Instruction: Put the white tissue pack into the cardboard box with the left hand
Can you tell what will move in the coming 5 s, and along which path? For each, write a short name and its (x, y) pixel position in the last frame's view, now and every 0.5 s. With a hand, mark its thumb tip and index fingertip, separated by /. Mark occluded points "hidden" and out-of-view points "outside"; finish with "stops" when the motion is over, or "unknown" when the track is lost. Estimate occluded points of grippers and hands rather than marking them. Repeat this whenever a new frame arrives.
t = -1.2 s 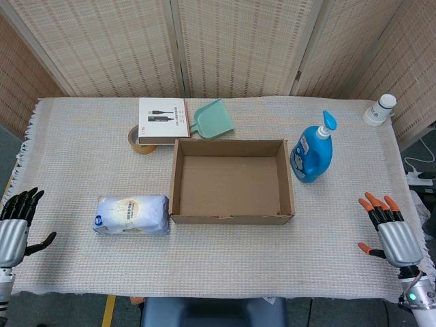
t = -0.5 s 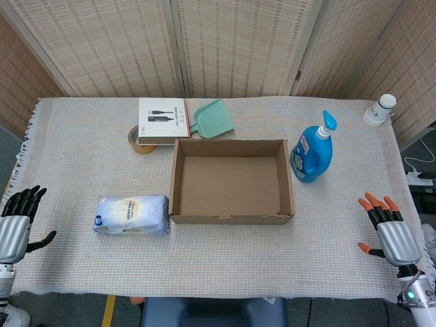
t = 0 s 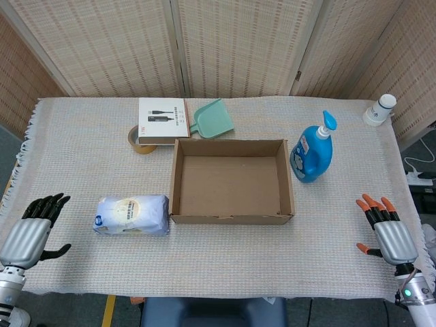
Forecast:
white tissue pack: (131, 215) (131, 215) (131, 215) (131, 215) (131, 215) (126, 215) (119, 197) (134, 165) (186, 161) (230, 170) (234, 175)
left hand: (69, 245)/(69, 197) (107, 247)/(116, 201) (122, 242)/(132, 198) (128, 237)/(139, 194) (126, 233)/(135, 193) (118, 230)/(126, 196) (108, 212)/(117, 180) (121, 181)/(131, 147) (170, 176)/(181, 140) (212, 184)/(225, 149) (220, 183)/(236, 145)
right hand: (358, 245)/(357, 201) (360, 243)/(360, 199) (362, 242)/(362, 198) (363, 241)/(365, 197) (364, 240)/(366, 196) (364, 239)/(367, 196) (364, 239)/(367, 196) (366, 238)/(370, 194) (370, 236)/(375, 192) (372, 236)/(377, 192) (373, 236)/(379, 192)

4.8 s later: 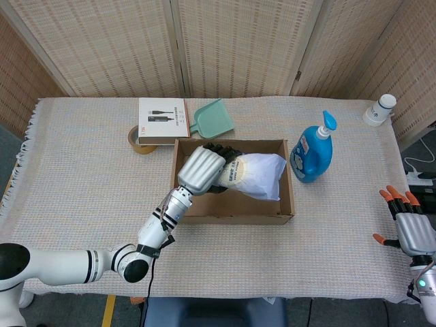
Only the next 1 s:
white tissue pack: (246, 174) (215, 176) (213, 178)
left hand: (227, 187)/(242, 153) (211, 176)/(227, 131) (133, 155)/(138, 109)
right hand: (374, 235)/(380, 191) (371, 237)/(376, 193) (367, 239)/(371, 195)

